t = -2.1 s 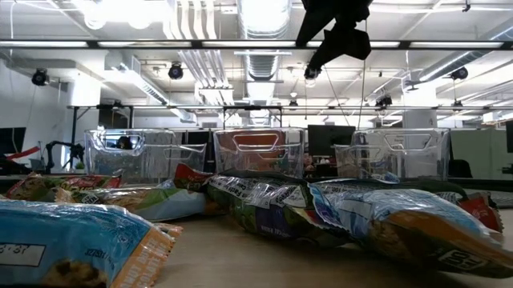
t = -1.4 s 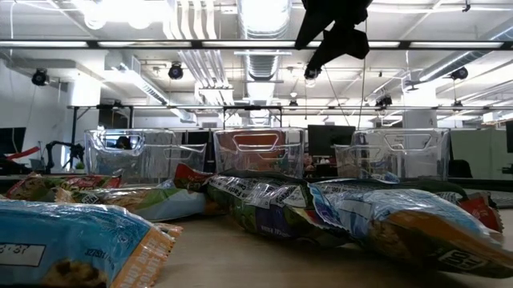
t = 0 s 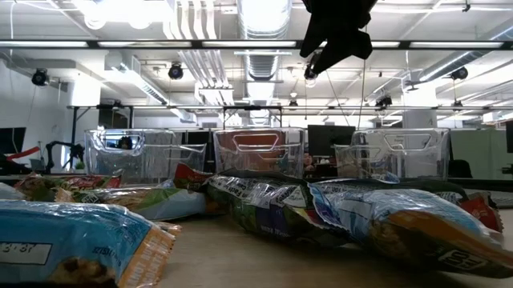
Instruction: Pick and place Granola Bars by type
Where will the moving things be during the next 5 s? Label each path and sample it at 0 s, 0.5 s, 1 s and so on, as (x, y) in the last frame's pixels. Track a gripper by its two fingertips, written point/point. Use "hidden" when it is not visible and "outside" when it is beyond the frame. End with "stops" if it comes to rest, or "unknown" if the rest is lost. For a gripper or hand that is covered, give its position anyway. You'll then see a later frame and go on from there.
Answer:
tan-wrapped granola bar: hidden (50, 5) (122, 72) (143, 118) (143, 168) (141, 179) stops
blue and red granola bar: (5, 194) (14, 190) stops
robot's left gripper: outside outside (123, 78)/(128, 74) (139, 119)/(144, 116) (136, 125)/(145, 120) (129, 85)/(136, 73) (66, 78)/(62, 60) (24, 95)/(14, 76) outside outside outside
robot's right gripper: (303, 58)/(314, 73) (300, 58)/(311, 72) (295, 53)/(307, 69) (293, 53)/(308, 69) (290, 50)/(306, 67) (288, 45)/(304, 63) (301, 48)/(315, 68) (330, 70)/(342, 87) (339, 85)/(347, 100) (338, 91)/(345, 103) (333, 97)/(341, 107)

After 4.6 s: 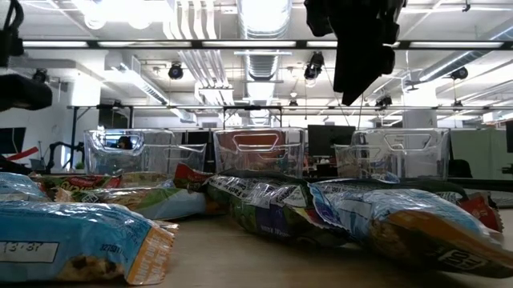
dark green granola bar: hidden hidden hidden (85, 64) (152, 55) (197, 61) (214, 56) (228, 48) (229, 49) (232, 53) (300, 62)
robot's left gripper: outside outside outside (81, 79)/(79, 76) (153, 64)/(152, 62) (190, 83)/(189, 81) (209, 73)/(209, 71) (221, 64)/(221, 62) (224, 63)/(225, 61) (227, 63)/(228, 58) (164, 100)/(165, 97)
robot's right gripper: (337, 93)/(345, 104) (332, 97)/(341, 107) (318, 85)/(332, 95) (302, 30)/(318, 52) (243, 7)/(256, 40) (232, 8)/(246, 42) (230, 16)/(245, 49) (230, 19)/(244, 50) (233, 27)/(243, 48) (237, 40)/(241, 47) (300, 55)/(304, 58)

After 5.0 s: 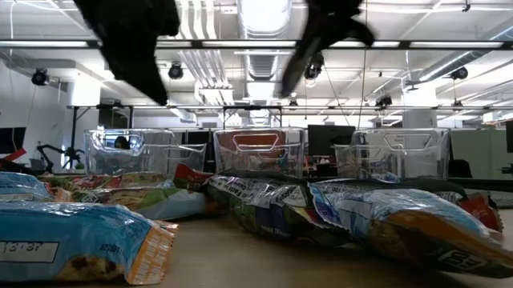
dark green granola bar: (300, 62) (375, 89) (377, 138) (383, 172) stops
robot's left gripper: (164, 100)/(165, 97) (156, 112)/(157, 108) (155, 112)/(156, 108) (107, 130)/(105, 124) (58, 163)/(40, 163) (83, 154)/(70, 154) (91, 155)/(84, 151) (44, 168)/(27, 167) (76, 163)/(52, 165) (73, 181)/(37, 188) (66, 198)/(40, 203)
robot's right gripper: (300, 55)/(304, 58) (386, 79)/(391, 79) (374, 122)/(388, 121) (369, 113)/(390, 117) (352, 87)/(370, 96) stops

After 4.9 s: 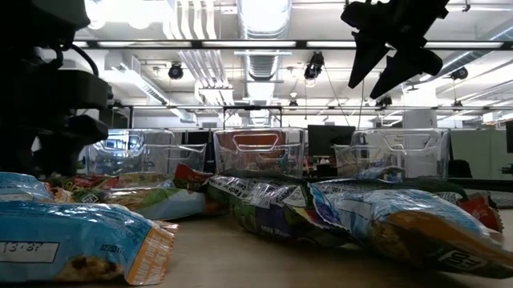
red and green granola bar: (76, 186) (103, 174) (160, 131) (217, 89) (253, 67) (263, 69) (268, 77) (278, 107) hidden hidden hidden
robot's left gripper: (67, 198)/(36, 205) (74, 179)/(65, 180) (149, 98)/(148, 95) (204, 93)/(205, 88) (234, 84)/(235, 79) (240, 78)/(242, 73) (216, 104)/(219, 102) (154, 134)/(157, 134) (160, 117)/(161, 117) (136, 117)/(136, 117) (47, 108)/(52, 97)
robot's right gripper: (351, 88)/(370, 98) (351, 88)/(371, 98) (317, 50)/(333, 76) (273, 47)/(288, 75) (266, 51)/(281, 77) (268, 58)/(278, 74) (271, 76)/(275, 81) (278, 102)/(285, 106) (261, 105)/(282, 115) (267, 83)/(288, 96) (271, 79)/(291, 93)

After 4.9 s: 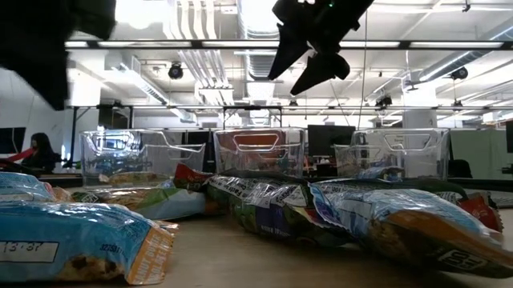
blue and red granola bar: (18, 190) (18, 190) (19, 190) (29, 187) (66, 137) (156, 52) (205, 38) (227, 28) (233, 42) (236, 45) (235, 51)
robot's left gripper: (63, 106)/(65, 98) outside outside outside outside (122, 68)/(122, 66) (177, 59)/(177, 57) (200, 50)/(200, 48) (205, 63)/(205, 61) stops
robot's right gripper: (271, 80)/(291, 94) (280, 81)/(299, 96) (283, 83)/(301, 97) (283, 82)/(302, 97) (264, 53)/(275, 78) (247, 21)/(255, 52) (247, 21)/(255, 52) (245, 24)/(254, 56) (240, 27)/(251, 60) (240, 38)/(248, 64) (242, 45)/(247, 61)

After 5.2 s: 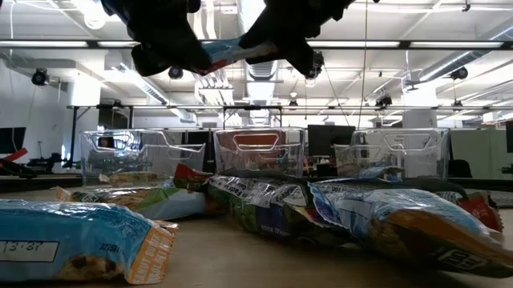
blue and red granola bar: (234, 53) (251, 85) (268, 118) (285, 150) hidden hidden hidden hidden hidden hidden hidden
robot's left gripper: (205, 69)/(206, 67) (201, 77)/(207, 64) (149, 106)/(157, 98) (145, 108)/(153, 101) (139, 110)/(147, 104) (116, 117)/(124, 109) (88, 123)/(97, 110) (60, 167)/(67, 158) (45, 195)/(48, 184) (49, 195)/(48, 185) (54, 193)/(50, 184)
robot's right gripper: (243, 49)/(247, 61) (244, 56)/(248, 64) (271, 100)/(278, 103) (277, 109)/(286, 112) (260, 93)/(273, 108) (263, 77)/(275, 98) (299, 90)/(315, 115) (408, 128)/(442, 158) outside outside outside

